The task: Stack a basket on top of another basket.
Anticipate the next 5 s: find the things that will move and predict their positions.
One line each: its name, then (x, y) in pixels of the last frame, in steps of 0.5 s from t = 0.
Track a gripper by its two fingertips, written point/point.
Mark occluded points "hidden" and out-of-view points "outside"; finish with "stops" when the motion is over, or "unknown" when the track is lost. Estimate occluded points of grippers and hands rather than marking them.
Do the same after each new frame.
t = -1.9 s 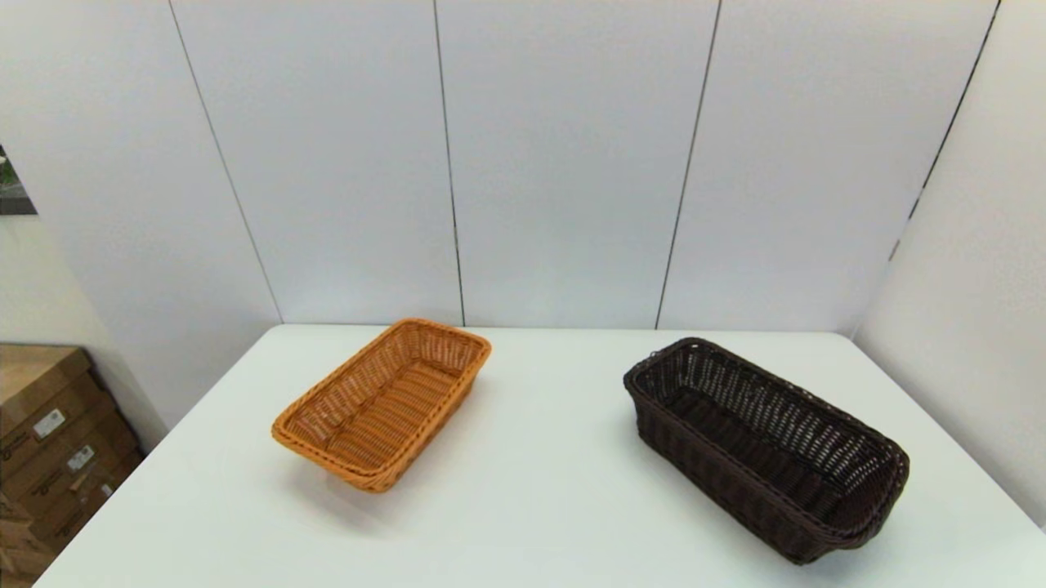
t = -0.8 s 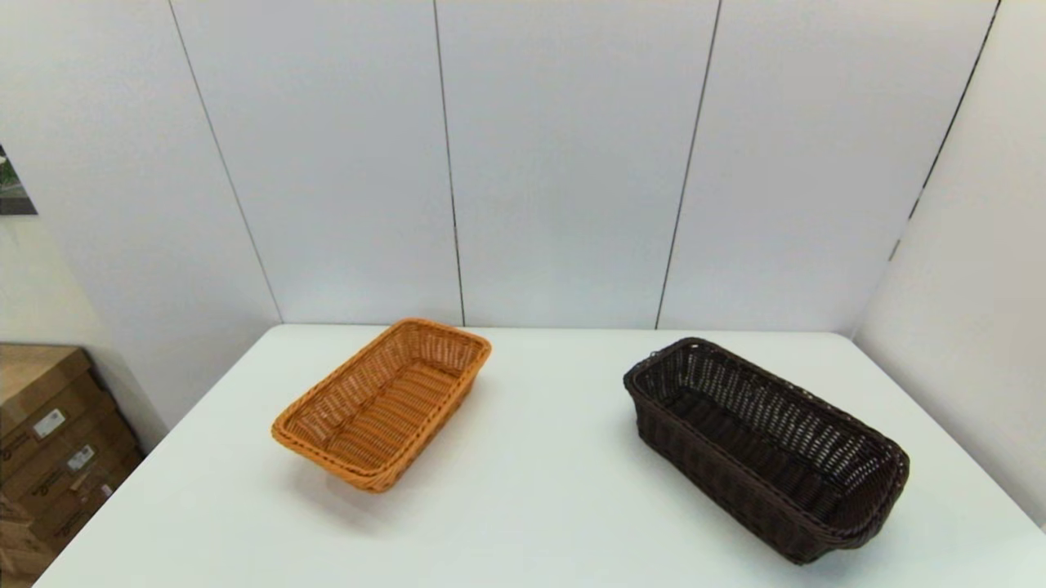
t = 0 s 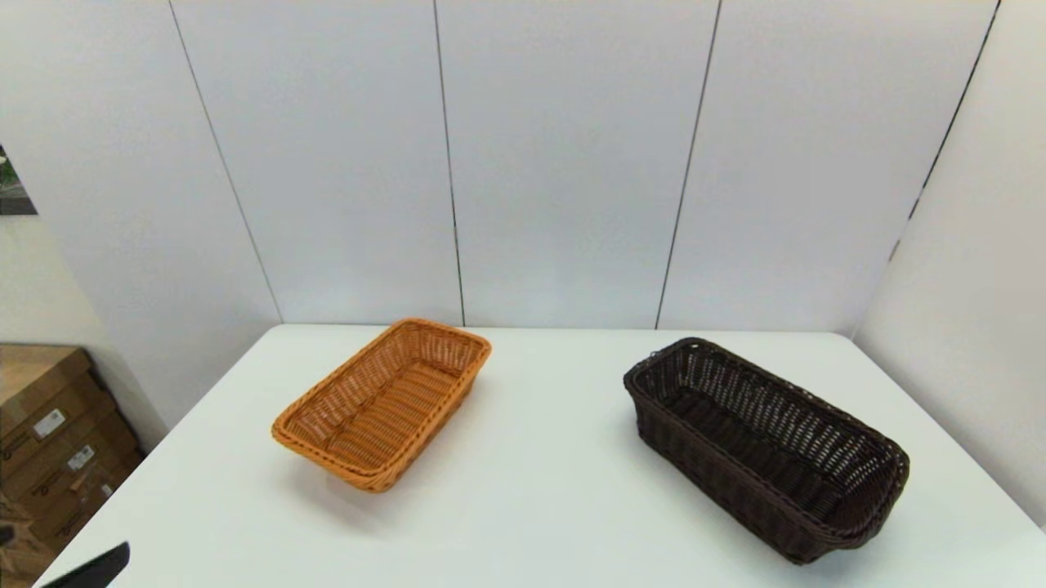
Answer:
orange wicker basket: (384, 405) (384, 405) (384, 405) (384, 405) (384, 405) (384, 405) (384, 405) (384, 405) (384, 405) (407, 413) (424, 416)
robot's left gripper: (4, 551)/(119, 564) (149, 454)/(244, 430) (195, 505)/(287, 450) (231, 508)/(315, 447) (263, 483)/(334, 420) (289, 477)/(353, 419) (296, 490)/(360, 435) (301, 497)/(363, 443) (318, 487)/(349, 460) (327, 482)/(342, 469) (332, 466)/(347, 453)

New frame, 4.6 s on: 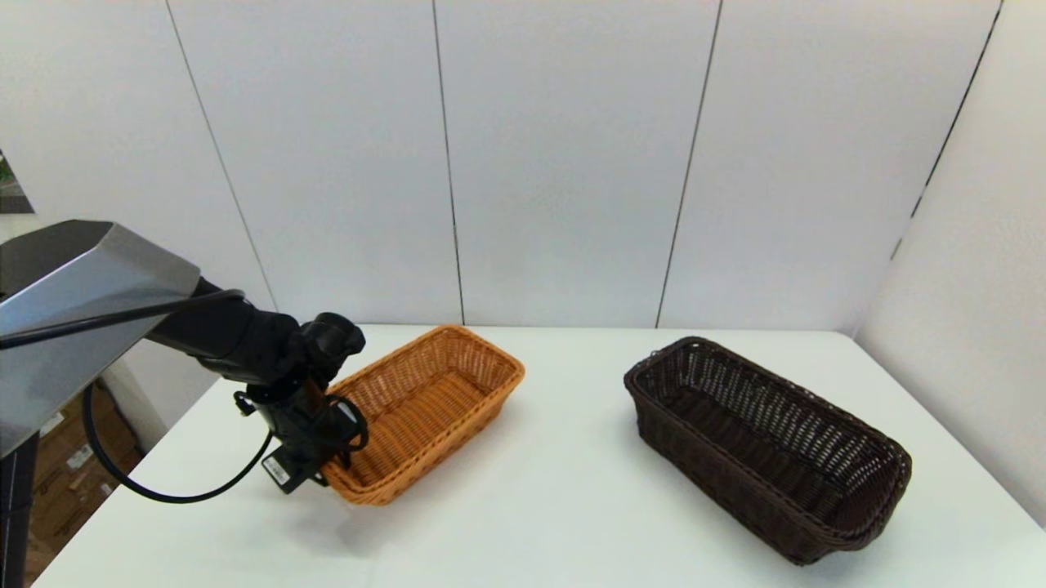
orange wicker basket: (412, 415) (428, 416) (450, 411) (465, 444) (482, 459) (498, 473) (510, 457) (517, 448) stops
robot's left gripper: (328, 482)/(343, 469) (337, 456)/(346, 448) (351, 440)/(360, 433) (361, 468)/(371, 463) (382, 474)/(392, 472) (400, 470)/(408, 467) (414, 461)/(423, 458) (421, 453)/(429, 450) stops

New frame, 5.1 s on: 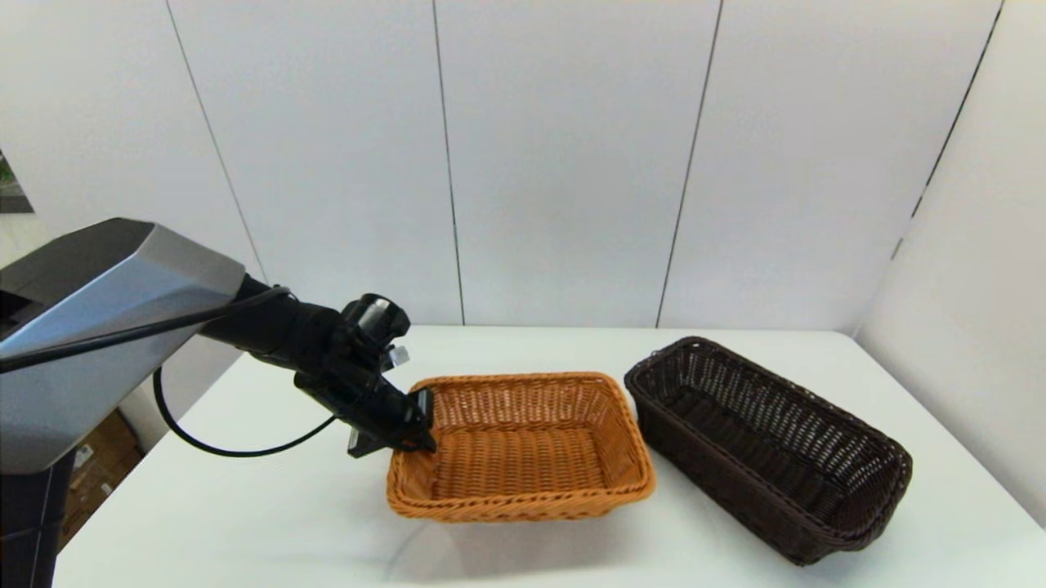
robot's left gripper: (425, 454)/(433, 450) (411, 460)/(448, 445) (395, 450)/(449, 428) (339, 408)/(409, 378) (173, 517)/(249, 521) outside outside outside outside outside outside

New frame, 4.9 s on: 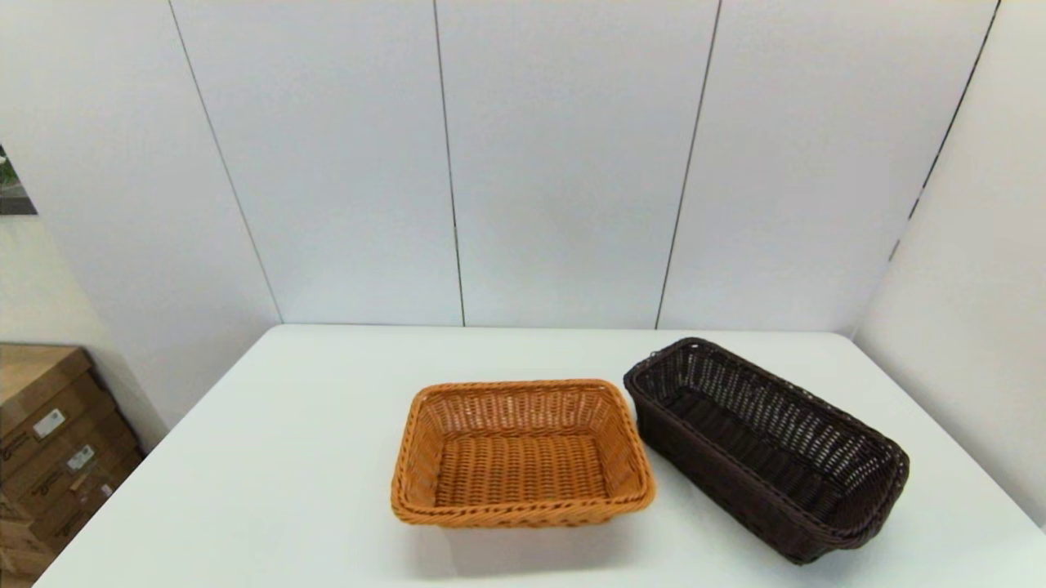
robot's right gripper: outside outside outside outside outside outside outside (929, 475)/(1031, 482) (869, 431)/(968, 465) (847, 440)/(942, 495) (839, 478)/(936, 535)

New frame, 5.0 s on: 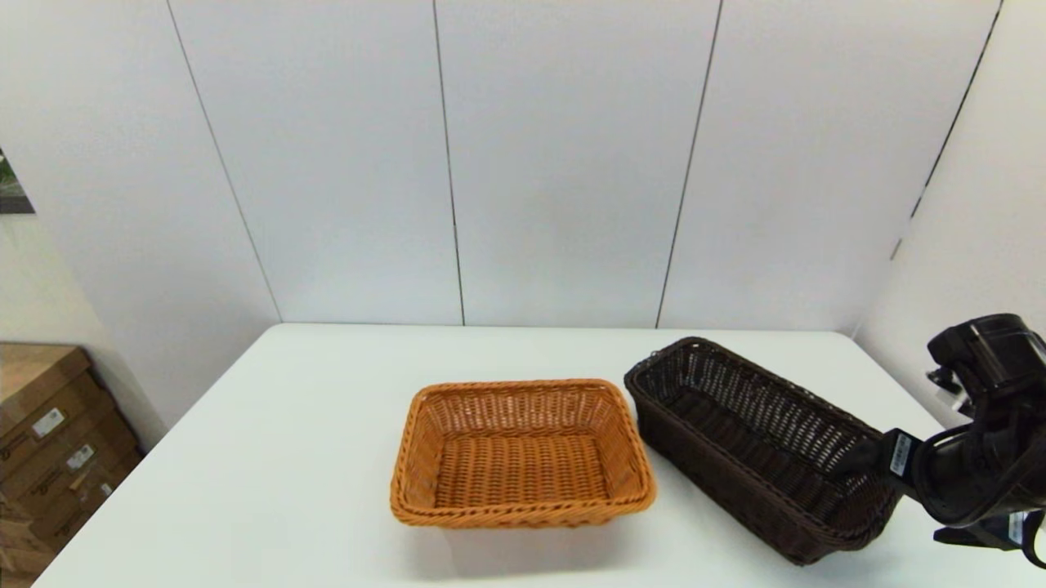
dark brown wicker basket: (765, 449) (765, 449) (765, 449) (765, 449) (765, 449) (765, 449) (764, 450) (765, 445) (788, 408) (805, 363) (719, 376)
robot's right gripper: (839, 478)/(936, 535) (826, 500)/(923, 555) (816, 504)/(911, 558) (813, 511)/(908, 564) (811, 503)/(903, 560) (810, 501)/(901, 559) (836, 516)/(873, 540) (851, 515)/(864, 524) (887, 451)/(898, 461) (914, 414)/(923, 426) (837, 404)/(846, 414)

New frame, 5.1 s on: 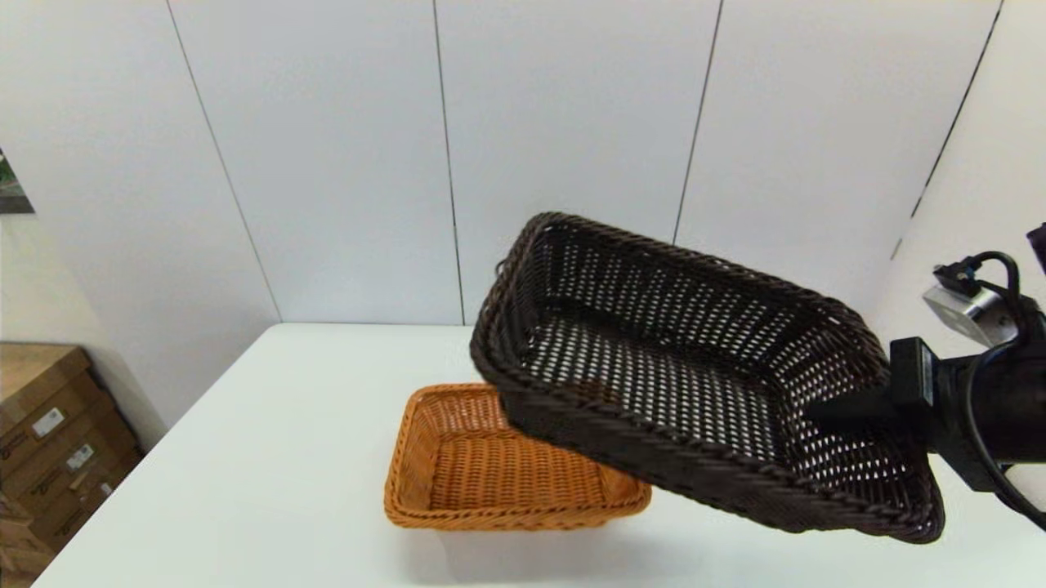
dark brown wicker basket: (696, 379) (621, 420) (571, 412) (537, 408) (514, 414) (506, 412) (503, 413) (502, 417) (503, 415) (508, 407) (515, 403)
robot's right gripper: (812, 414)/(822, 423) (743, 431)/(753, 436) (686, 411)/(696, 415) (646, 399)/(655, 402) (618, 406)/(628, 409) (614, 401)/(623, 404) (607, 403)/(617, 406) (604, 404)/(613, 407) (601, 403)/(610, 406) (607, 397)/(616, 400) (612, 397)/(621, 400)

